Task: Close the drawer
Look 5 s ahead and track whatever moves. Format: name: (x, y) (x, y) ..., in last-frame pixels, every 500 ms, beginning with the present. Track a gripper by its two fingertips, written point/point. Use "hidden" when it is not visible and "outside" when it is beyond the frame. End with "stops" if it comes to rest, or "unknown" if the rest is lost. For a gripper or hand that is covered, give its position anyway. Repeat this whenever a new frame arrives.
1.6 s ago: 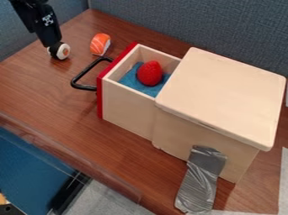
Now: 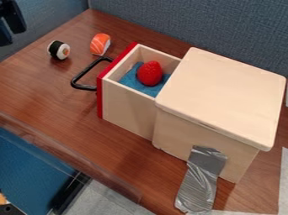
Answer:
wooden drawer with red front and black handle: (139, 89) (139, 89) (139, 89) (139, 89) (139, 89) (143, 91) (149, 94) (162, 99) (176, 105) (190, 110) (196, 113)
red strawberry: (150, 73) (150, 73) (150, 73) (150, 73) (150, 73) (154, 75) (160, 77) hidden hidden hidden hidden
black robot gripper: (5, 44)/(20, 31) (21, 60)/(38, 45) (37, 69)/(54, 53) (52, 78)/(67, 63) (68, 89)/(82, 74) (74, 94)/(88, 78) (80, 100)/(95, 83) (91, 104)/(105, 87) (104, 108)/(117, 90) (116, 111)/(129, 94) (121, 113)/(134, 96)

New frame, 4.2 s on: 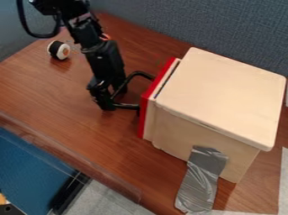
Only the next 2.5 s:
wooden drawer with red front and black handle: (182, 107) (194, 112) (198, 113) (202, 114) stops
black robot gripper: (109, 110)/(122, 92) (119, 112)/(132, 95) (123, 114)/(136, 97) (123, 112)/(136, 95) (93, 77)/(103, 62) (60, 38)/(66, 26)

